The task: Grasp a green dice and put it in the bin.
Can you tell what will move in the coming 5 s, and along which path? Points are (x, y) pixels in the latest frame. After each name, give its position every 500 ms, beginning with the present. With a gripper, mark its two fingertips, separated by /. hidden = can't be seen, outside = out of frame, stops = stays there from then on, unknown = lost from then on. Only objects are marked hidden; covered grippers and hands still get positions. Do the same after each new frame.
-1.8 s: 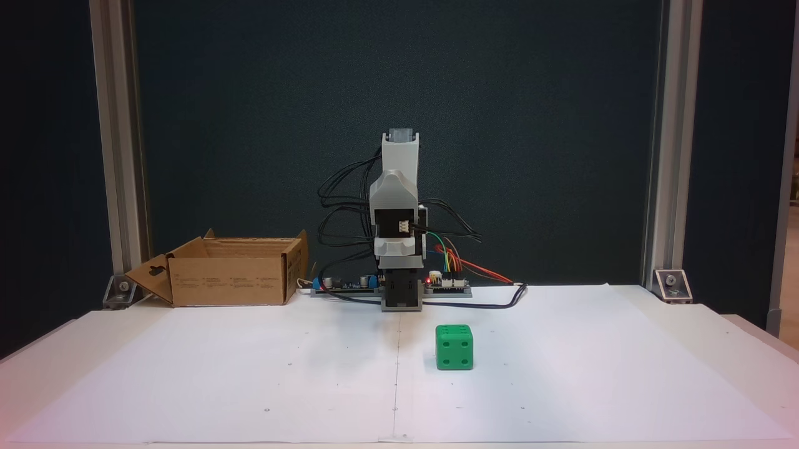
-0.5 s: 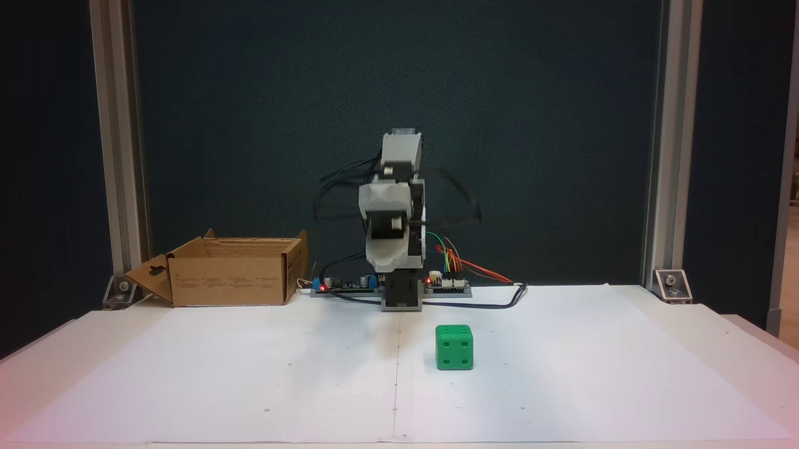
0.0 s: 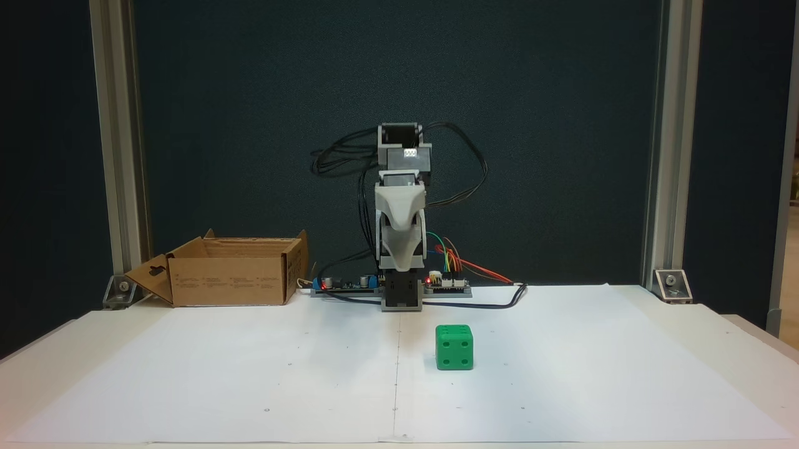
gripper: (403, 236)/(405, 265) (419, 261)/(421, 258) (450, 279)/(451, 270) (452, 297)/(455, 287) (452, 311)/(456, 298) (455, 322)/(458, 307) (458, 337)/(458, 318) (459, 351)/(459, 331) (453, 366)/(454, 342) (451, 375)/(451, 349) (451, 377)/(451, 354)

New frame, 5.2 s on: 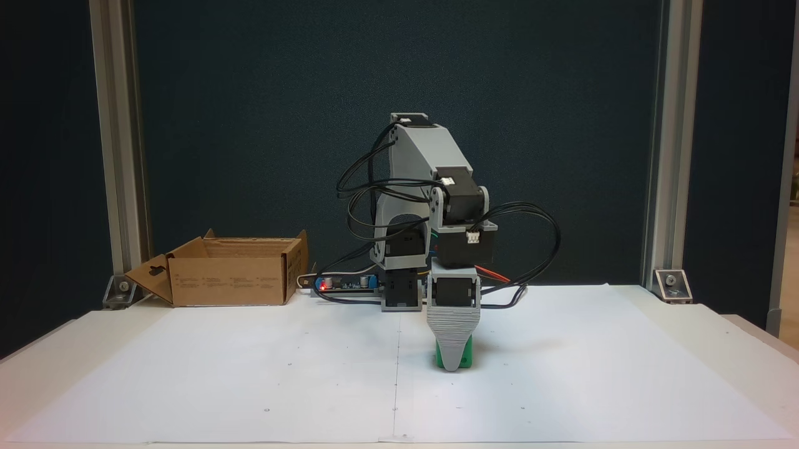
green dice: (453, 347) (435, 276) (385, 229) (300, 212) (247, 213) (238, 233) hidden hidden hidden hidden hidden
gripper: (452, 374)/(451, 359) (435, 334)/(438, 326) (406, 235)/(413, 235) (259, 226)/(280, 230) (225, 217)/(246, 222) (218, 244)/(238, 247) (192, 247)/(234, 253) (162, 172)/(209, 199) (261, 193)/(302, 222) (323, 293)/(349, 315) (330, 269)/(350, 312)

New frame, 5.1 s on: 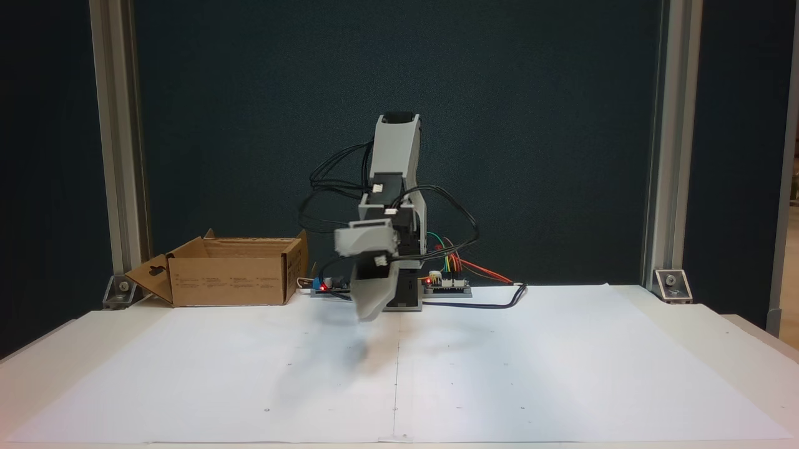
gripper: (345, 260)/(362, 308) (372, 154)/(381, 213) (376, 149)/(384, 206) (380, 161)/(389, 217) (383, 172)/(392, 227) (383, 172)/(392, 227) (383, 193)/(393, 247) (384, 193)/(393, 248) (387, 194)/(396, 248) (386, 208)/(395, 261) (385, 206)/(395, 259)

